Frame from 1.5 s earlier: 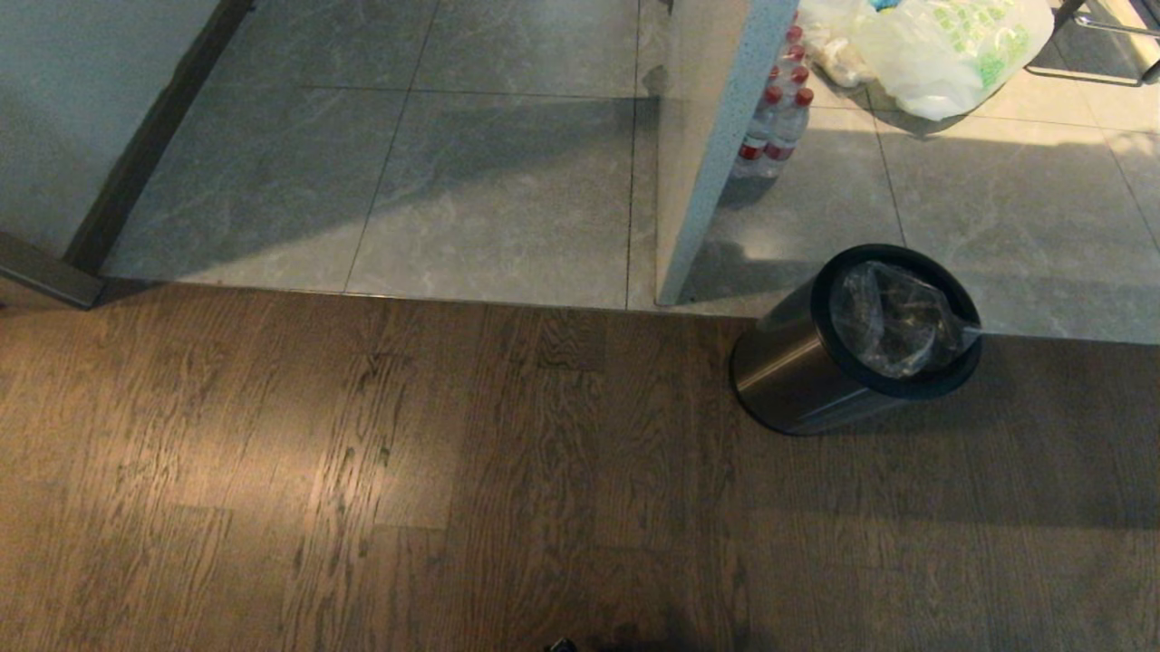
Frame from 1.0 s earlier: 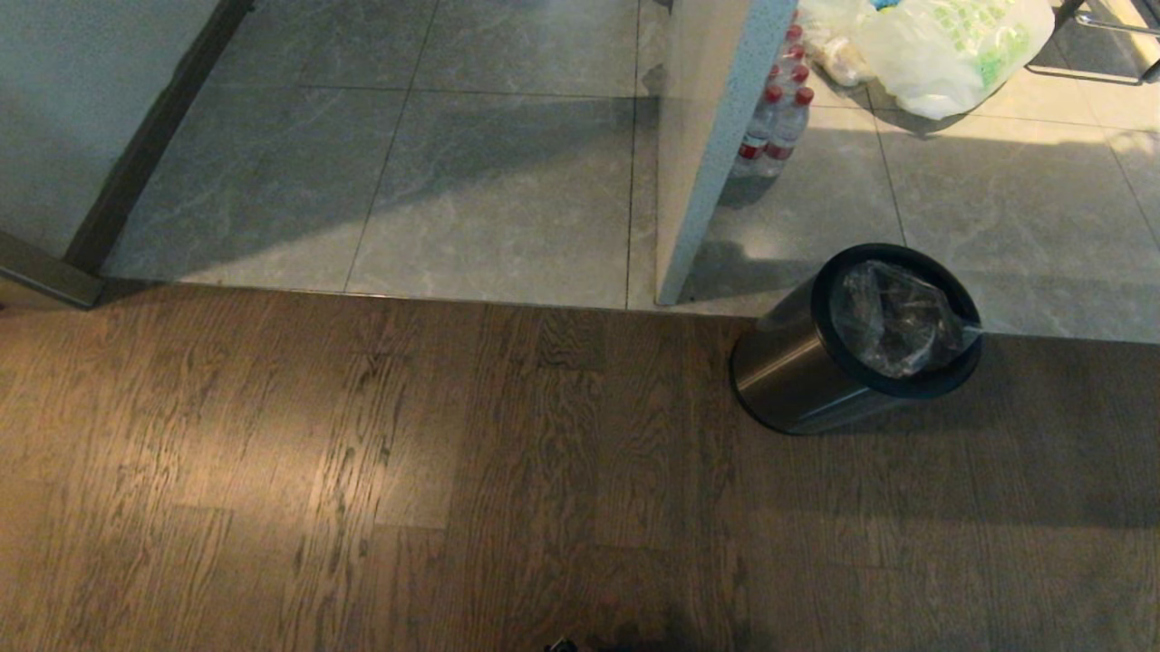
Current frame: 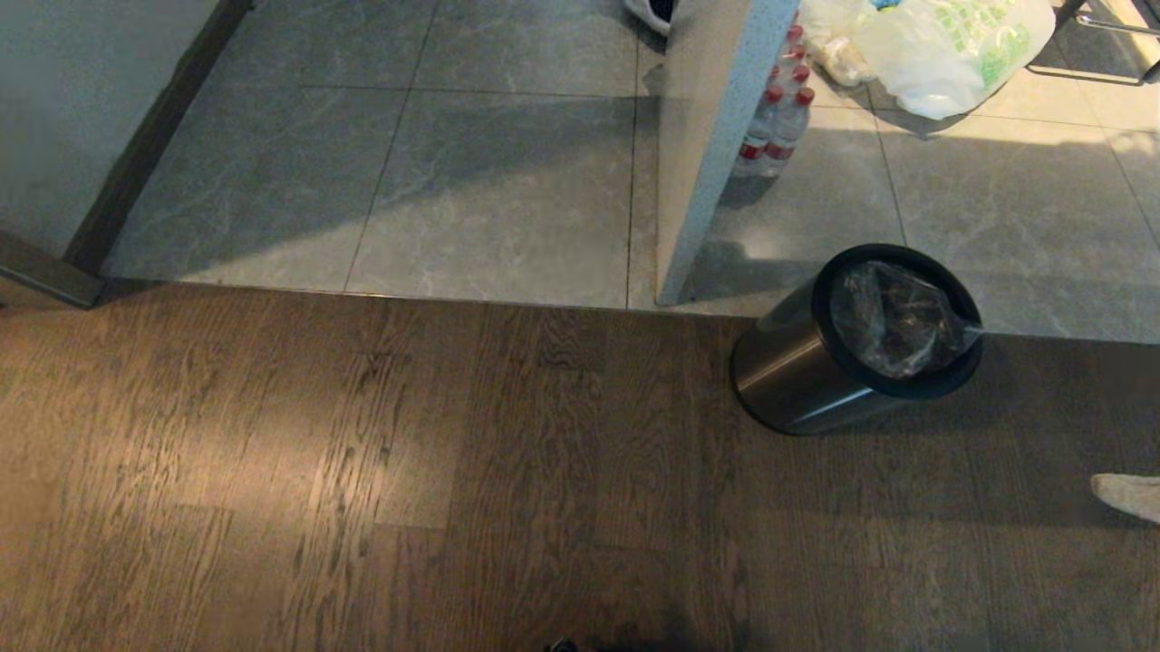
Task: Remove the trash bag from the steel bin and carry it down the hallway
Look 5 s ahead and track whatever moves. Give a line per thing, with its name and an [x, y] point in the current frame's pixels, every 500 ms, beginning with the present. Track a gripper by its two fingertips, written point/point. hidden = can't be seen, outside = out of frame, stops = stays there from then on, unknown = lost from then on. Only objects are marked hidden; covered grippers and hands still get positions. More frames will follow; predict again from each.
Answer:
steel bin outer shell with black rim: [855, 340] [855, 340] [855, 340] [855, 340] [855, 340] [855, 340] [855, 343] [855, 345] [865, 357] [874, 336] [901, 326]
robot's right gripper: [1058, 496]/[1060, 495] [910, 476]/[912, 475] [849, 486]/[895, 465] [771, 393]/[832, 370] [779, 387]/[845, 357] [759, 381]/[824, 354] [739, 372]/[800, 347] [748, 362]/[779, 350] [765, 349]/[785, 341] [795, 328]/[810, 322] [833, 331]/[849, 324]

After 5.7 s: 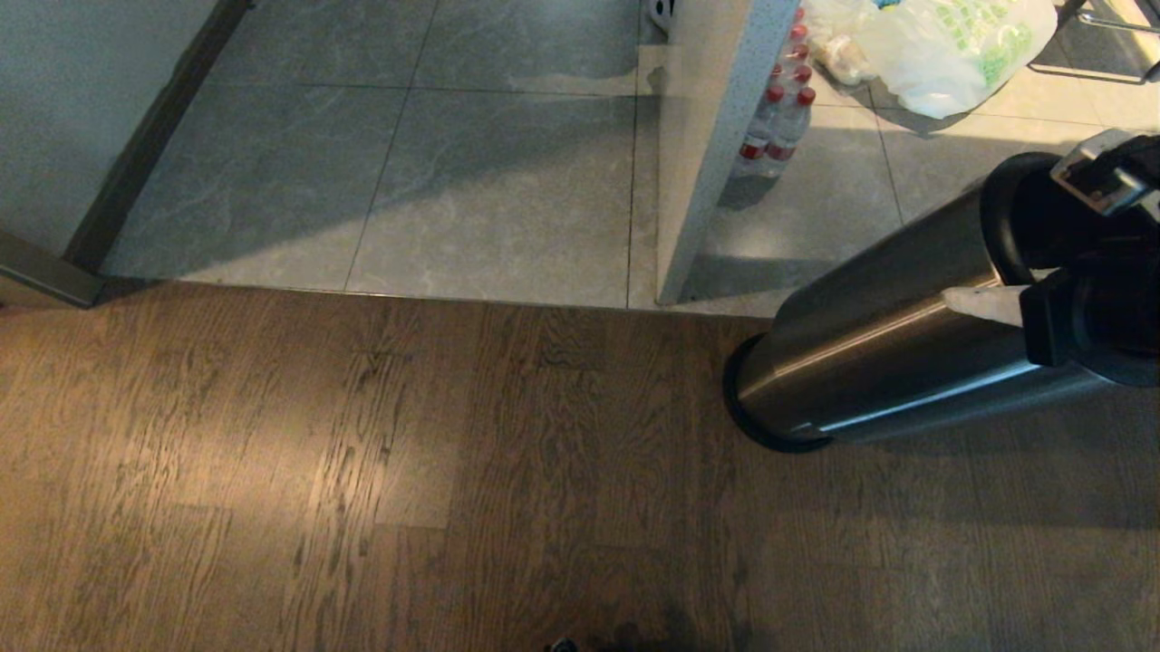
steel bin outer shell with black rim: [988, 301] [1068, 269] [1133, 277] [1157, 328] [1142, 365] [1108, 386] [1094, 387] [1081, 386] stops
robot's right gripper: [921, 305]/[941, 295] [1030, 281]/[1055, 268] outside outside [1125, 302]/[1153, 301] [1080, 337]/[1102, 339] [1046, 351]/[1065, 354] [1050, 344]/[1109, 352] [1076, 347]/[1100, 350] [1021, 391]/[1023, 391] [972, 370]/[1014, 373]

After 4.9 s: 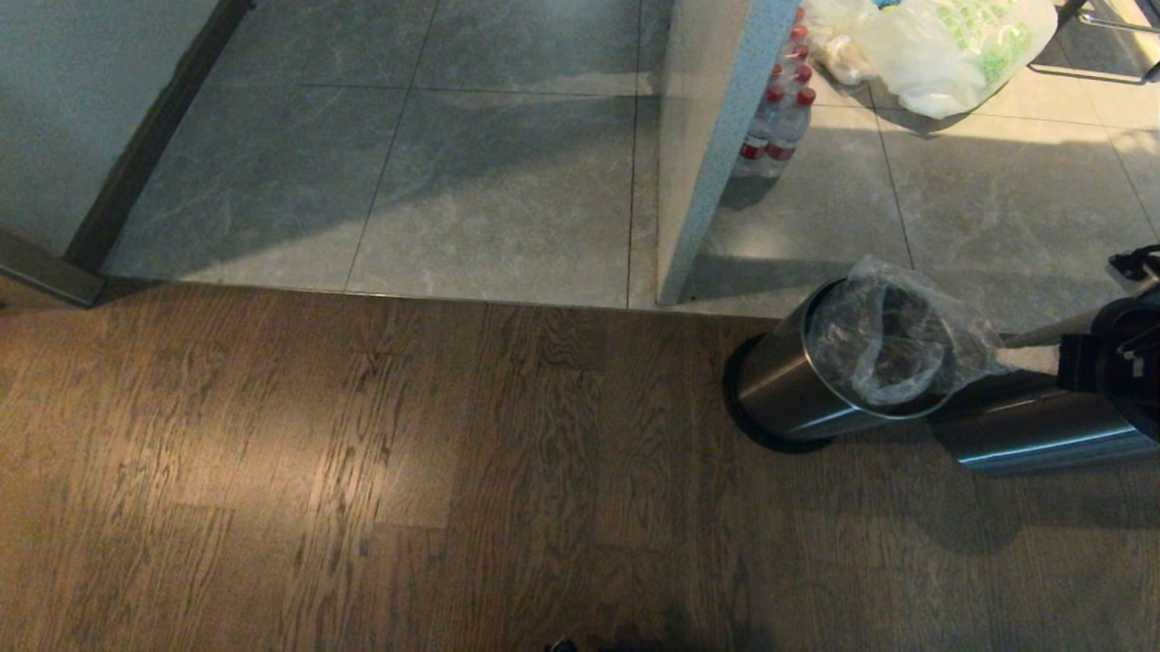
clear plastic trash bag: [895, 337] [894, 337] [889, 337] [885, 337] [882, 337] [880, 337] [876, 338] [870, 340] [873, 339] [890, 332] [926, 337]
robot's right gripper: [974, 371]/[1012, 374] [923, 371]/[979, 372] [887, 351]/[945, 361] [849, 347]/[906, 356] [833, 349]/[890, 352] [826, 347]/[886, 349] [805, 354]/[862, 355] [795, 359]/[845, 356] [820, 355]/[822, 355] [836, 345]/[838, 345] [905, 325]/[907, 325]

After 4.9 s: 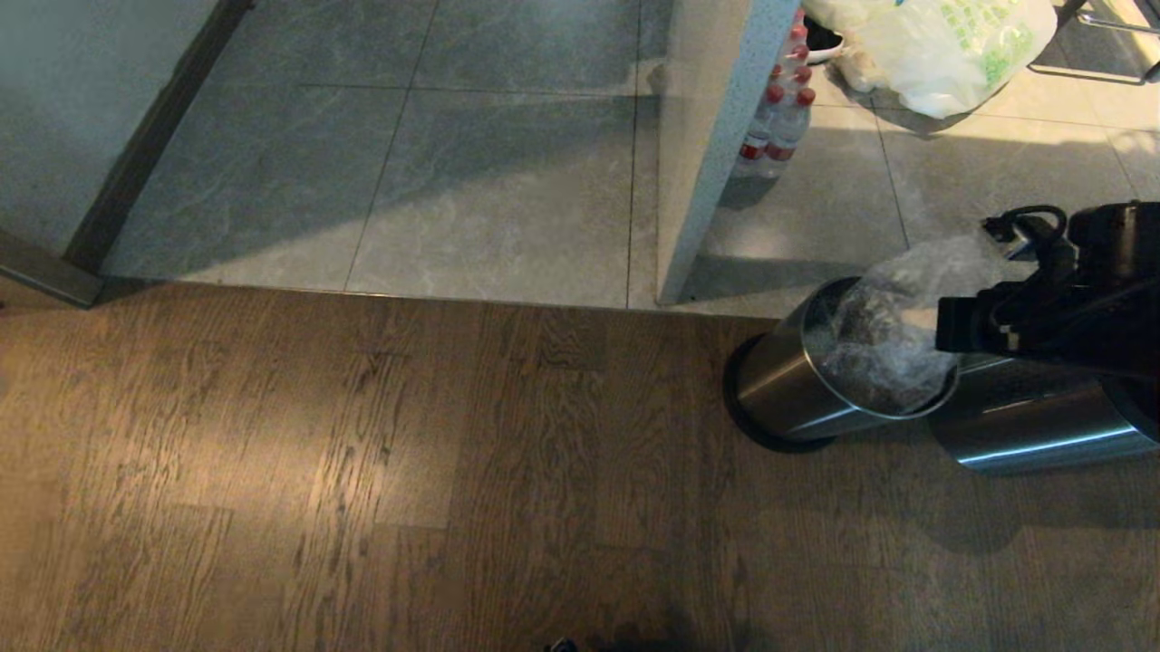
clear plastic trash bag: [915, 326] [955, 366] [996, 406] [1032, 449] [1019, 521] [1006, 590] [1003, 604] [999, 619] [999, 624] [1004, 612] [1001, 623]
robot's right gripper: [881, 330]/[883, 330] [982, 306]/[984, 306] [1143, 367]/[1146, 367] outside outside outside outside outside outside stops

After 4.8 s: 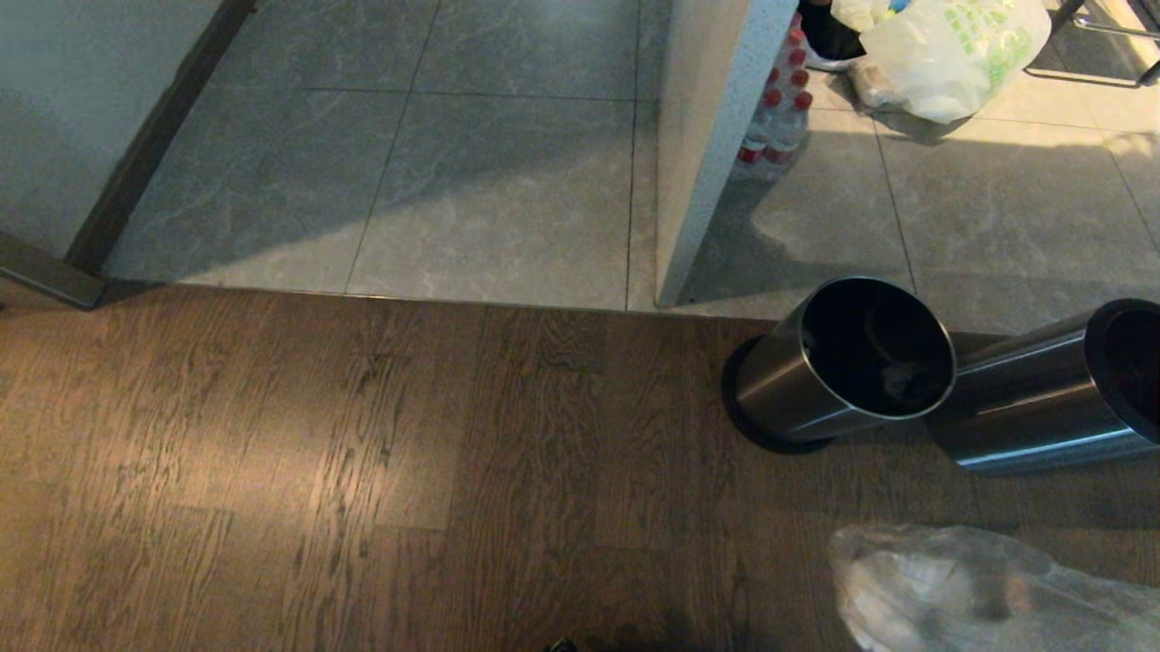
steel bin outer shell with black rim: [1080, 386] [1055, 407] [1032, 430] [1014, 453] [998, 477] [984, 502] [979, 520] [981, 530] [986, 538] [1025, 587] [1058, 626]
clear plastic trash bag: [1000, 619] [1002, 627] [1002, 636] [1004, 646] [1009, 650] [1017, 650] hidden hidden hidden hidden hidden

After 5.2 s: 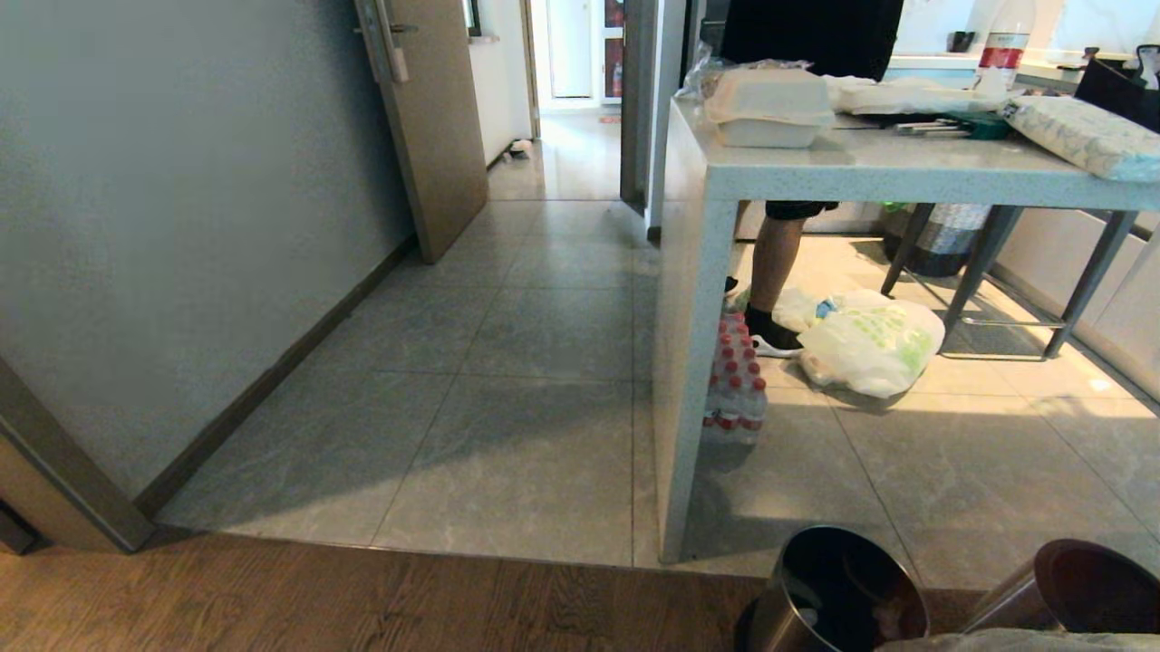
steel bin outer shell with black rim: [1069, 636] [1073, 636] [1121, 633] hidden hidden hidden hidden hidden hidden hidden hidden
clear plastic trash bag: [1029, 650] hidden [1060, 650] hidden hidden hidden hidden hidden hidden hidden hidden

